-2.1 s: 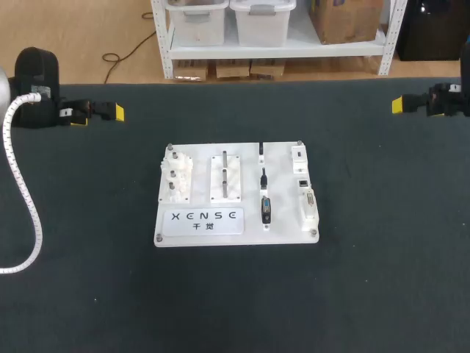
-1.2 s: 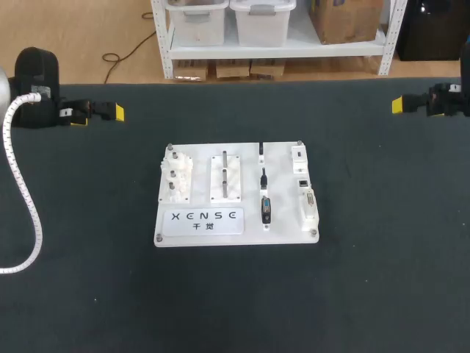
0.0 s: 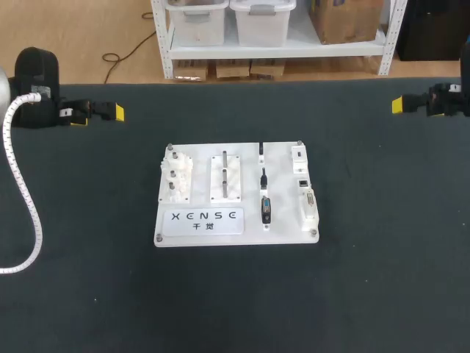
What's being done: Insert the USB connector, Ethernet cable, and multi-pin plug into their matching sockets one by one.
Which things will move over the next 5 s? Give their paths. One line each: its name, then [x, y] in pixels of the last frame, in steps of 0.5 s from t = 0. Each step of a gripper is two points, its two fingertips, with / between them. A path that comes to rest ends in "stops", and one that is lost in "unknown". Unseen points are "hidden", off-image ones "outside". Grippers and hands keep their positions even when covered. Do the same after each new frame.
robot's right gripper: [395, 109]/[427, 112] [395, 109]/[427, 112] [395, 109]/[427, 112] [364, 87]/[398, 87] [285, 110]/[328, 111] [251, 141]/[294, 140] [247, 151]/[289, 150] [246, 149]/[287, 150] [245, 144]/[287, 147] stops

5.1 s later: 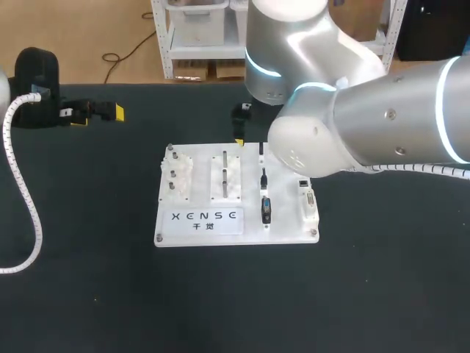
small black USB connector: [261, 149] [261, 149] [261, 149] [261, 149] hidden hidden [299, 147] stops
robot's right gripper: [246, 144]/[287, 148] [247, 149]/[288, 153] [253, 146]/[276, 147] [261, 148]/[266, 149] [263, 138]/[267, 139] [291, 141]/[295, 142] [301, 147]/[305, 147] stops

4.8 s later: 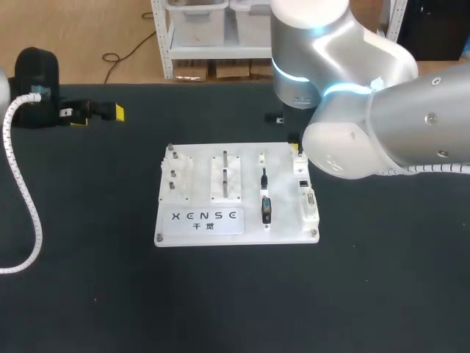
black Ethernet plug: [264, 178] [264, 178] [265, 178] [265, 178] [266, 178] [264, 178] [264, 178] [264, 178] [264, 178] [269, 177] [284, 175]
robot's right gripper: [301, 148]/[305, 148] [301, 149]/[305, 149] [304, 151]/[308, 151] [303, 150]/[308, 150] [303, 152]/[307, 152] [287, 130]/[315, 132] [250, 159]/[294, 163] [244, 178]/[284, 179] [259, 183]/[274, 182] [260, 173]/[266, 172] [287, 169]/[294, 169]

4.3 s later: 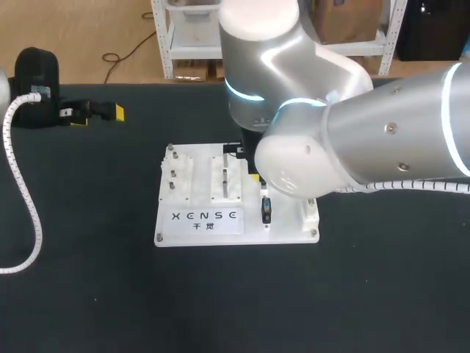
black Ethernet plug: [264, 178] [278, 176] [292, 174] [304, 173] [305, 172] [304, 173] [304, 175] [305, 177] [304, 176] [304, 176] hidden
robot's right gripper: [263, 178]/[269, 178] [271, 166]/[278, 166] [300, 174]/[307, 174] [304, 175]/[310, 175] [304, 175]/[311, 175] [303, 176]/[310, 176] [303, 176]/[310, 176] [305, 181]/[312, 181] [291, 163]/[318, 165] [251, 178]/[297, 178] [240, 208]/[286, 207]

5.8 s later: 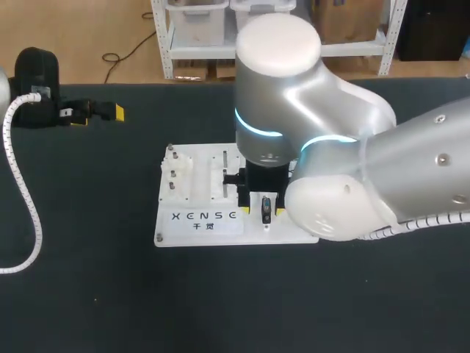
black and blue multi-pin plug: [266, 210] [266, 210] [266, 210] [266, 210] [263, 199] [279, 196] [295, 193] [311, 190] stops
robot's right gripper: [252, 212]/[277, 212] [260, 211]/[277, 211] [261, 208]/[274, 208] [263, 209]/[271, 209] [260, 197]/[269, 197] [288, 187]/[297, 187] [306, 183]/[315, 184] [308, 188]/[317, 189] stops

